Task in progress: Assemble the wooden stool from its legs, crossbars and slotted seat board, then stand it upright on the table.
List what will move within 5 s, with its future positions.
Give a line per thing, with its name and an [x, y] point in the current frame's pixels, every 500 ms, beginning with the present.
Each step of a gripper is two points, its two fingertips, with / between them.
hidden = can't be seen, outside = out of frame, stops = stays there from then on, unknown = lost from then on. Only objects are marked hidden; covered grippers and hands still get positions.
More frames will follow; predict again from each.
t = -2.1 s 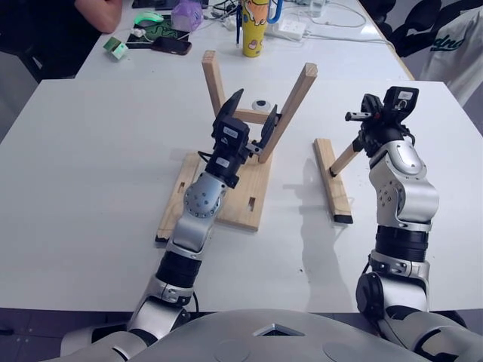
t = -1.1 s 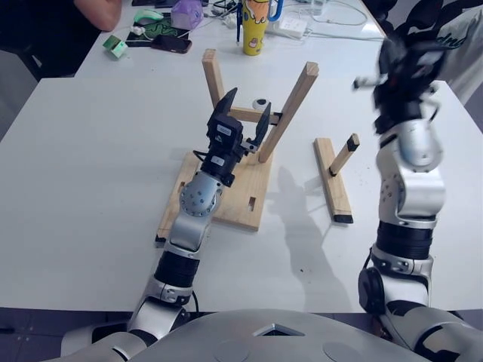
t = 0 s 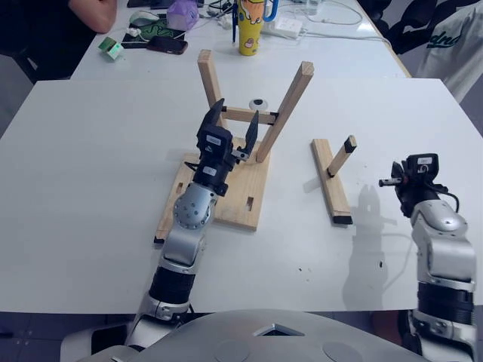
wooden leg with attached crossbar: [334, 175] [336, 176] [336, 176] [343, 184] [340, 196] [305, 192] [283, 191] [280, 195] [265, 190] [161, 108] [172, 108]
left gripper: [223, 98]/[257, 110] [214, 101]/[250, 112] [221, 96]/[255, 110] [222, 110]/[254, 123] [217, 144]/[239, 149] [225, 160]/[235, 159] [235, 162]/[245, 161] [235, 166]/[245, 166] [224, 167]/[234, 168] [119, 88]/[130, 87] [137, 87]/[149, 94]
right gripper: [394, 161]/[404, 161] [329, 194]/[350, 189] [326, 191]/[347, 189] [332, 197]/[352, 194] [332, 215]/[348, 207] [298, 217]/[309, 207] [276, 219]/[285, 208] [274, 224]/[282, 212] [281, 217]/[283, 206] [264, 224]/[275, 198] [263, 221]/[276, 189]

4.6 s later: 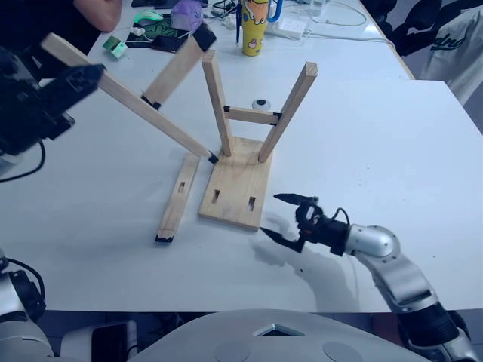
wooden seat board with two joined legs: [248, 153] [250, 147] [252, 141] stops
wooden leg with attached crossbar: [137, 88] [181, 113] [224, 138] [233, 147] [232, 150] [231, 149] [236, 149] [232, 152] [230, 152] [227, 150] [231, 155]
left gripper: [94, 69]/[105, 67] [148, 91]/[160, 100] [203, 114]/[215, 134] [215, 122]/[226, 145] [215, 123]/[225, 148] [214, 121]/[224, 147] [219, 122]/[229, 147] [217, 126]/[226, 152] [213, 125]/[222, 151] [209, 125]/[217, 150] [213, 133]/[222, 158]
right gripper: [260, 227]/[273, 196] [264, 219]/[277, 187] [268, 212]/[280, 178] [268, 209]/[281, 175] [267, 208]/[281, 175] [266, 208]/[281, 175] [263, 208]/[278, 175] [263, 208]/[278, 175] [263, 208]/[278, 176] [260, 207]/[276, 175] [256, 212]/[273, 181]

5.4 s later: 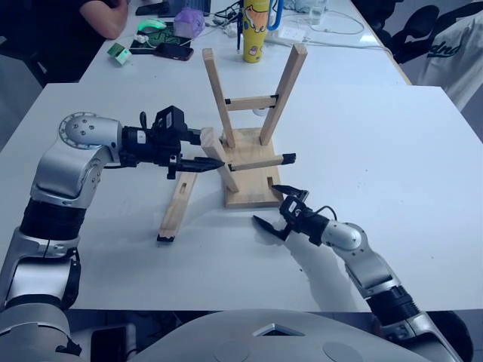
wooden seat board with two joined legs: [253, 139] [253, 133] [253, 126] stops
wooden leg with attached crossbar: [235, 159] [232, 153] [231, 145] [234, 142] stops
slotted wooden leg: [178, 198] [178, 198] [178, 198] [180, 197] [178, 194] [167, 180] [152, 124] [188, 52] [273, 132] [268, 179] [267, 192]
left gripper: [216, 140]/[225, 164] [194, 102]/[209, 130] [164, 109]/[190, 131] [156, 179]/[192, 188] [158, 190]/[191, 198] [157, 178]/[176, 184] [143, 121]/[164, 126] [175, 32]/[198, 40] [231, 149]/[247, 169] [237, 185]/[248, 205] [238, 194]/[247, 215]
right gripper: [253, 216]/[271, 186] [250, 205]/[271, 178] [251, 195]/[274, 170] [255, 194]/[278, 170] [258, 195]/[281, 172] [266, 197]/[289, 180] [273, 204]/[291, 190] [283, 220]/[290, 201] [275, 206]/[273, 183] [275, 197]/[267, 179] [276, 186]/[270, 173]

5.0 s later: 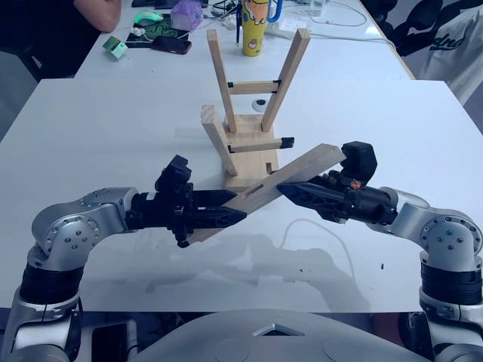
wooden seat board with two joined legs: [254, 124] [254, 124] [254, 124] [254, 124] [254, 124] [251, 123] [247, 123] [244, 123] [241, 122] [239, 122] [236, 125]
wooden leg with attached crossbar: [234, 142] [234, 142] [234, 142] [234, 142] [234, 142] [224, 139] [214, 136] [204, 133] [199, 130] stops
slotted wooden leg: [267, 192] [265, 201] [293, 186] [321, 171] [349, 157] [333, 149] [317, 141] [301, 134] [292, 135] [283, 136] [273, 138]
left gripper: [238, 194]/[247, 215] [239, 202]/[246, 222] [244, 191]/[251, 211] [250, 181]/[257, 200] [256, 170]/[262, 189] [246, 169]/[252, 188] [236, 168]/[241, 187] [226, 167]/[231, 186] [226, 167]/[231, 186] [228, 168]/[235, 188] [234, 172]/[242, 191]
right gripper: [276, 186]/[270, 173] [275, 188]/[270, 178] [301, 175]/[298, 166] [326, 163]/[326, 153] [351, 150]/[353, 141] [334, 146]/[336, 134] [316, 141]/[318, 126] [299, 137]/[301, 119] [288, 137]/[292, 121] [277, 139]/[282, 122] [266, 141]/[270, 124]

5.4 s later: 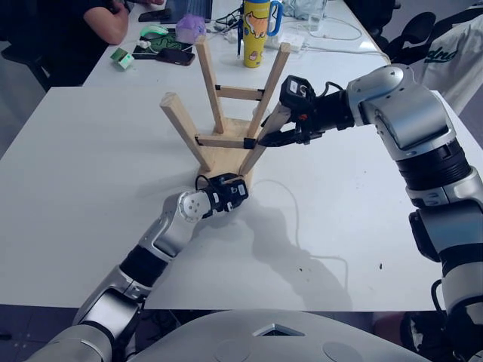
wooden seat board with two joined legs: [234, 127] [223, 123] [221, 117] [224, 113] [222, 114] [220, 116] [224, 115] [228, 115] [228, 115] [236, 120] [235, 130]
wooden leg with attached crossbar: [198, 134] [189, 133] [187, 124] [187, 119] [185, 124] [186, 130] [193, 134] [200, 134] [200, 134] [211, 139] [211, 151]
slotted wooden leg: [265, 139] [254, 135] [252, 131] [254, 127] [253, 127] [255, 128] [263, 127] [271, 127] [271, 127] [282, 131] [285, 142]
left gripper: [239, 176]/[248, 193] [241, 185]/[251, 204] [206, 187]/[218, 206] [175, 164]/[190, 181] [170, 156]/[186, 169] [173, 164]/[189, 171] [182, 168]/[197, 174] [188, 167]/[202, 174] [190, 162]/[202, 168] [201, 164]/[210, 171] [189, 181]/[202, 192]
right gripper: [257, 143]/[261, 125] [247, 138]/[250, 121] [245, 134]/[249, 117] [245, 130]/[250, 113] [244, 131]/[248, 113] [240, 134]/[245, 113] [246, 141]/[254, 117] [261, 157]/[270, 138] [257, 168]/[265, 159] [264, 176]/[267, 173] [266, 186]/[269, 183]

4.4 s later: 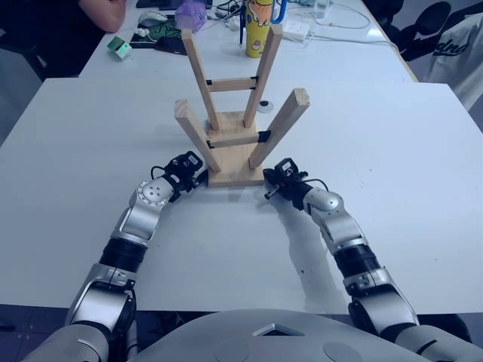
wooden seat board with two joined legs: [233, 118] [236, 129] [231, 133] [228, 134] stops
wooden leg with attached crossbar: [209, 137] [211, 150] [200, 153] [190, 154] [188, 153] stops
slotted wooden leg: [280, 127] [285, 141] [275, 148] [265, 153] [263, 154] [263, 155] [262, 155] [260, 155] stops
left gripper: [199, 162]/[209, 169] [191, 179]/[204, 189] [202, 209]/[211, 219] [224, 202]/[229, 206] [227, 187]/[232, 188] [224, 183]/[229, 184] stops
right gripper: [263, 172]/[266, 169] [266, 185]/[269, 183] [259, 193]/[262, 190] [252, 194]/[255, 191] [259, 190]/[262, 187] [278, 121]/[282, 117] [290, 24]/[297, 21] [265, 22]/[272, 21] [245, 48]/[250, 45] [258, 46]/[262, 43] [304, 24]/[309, 21]

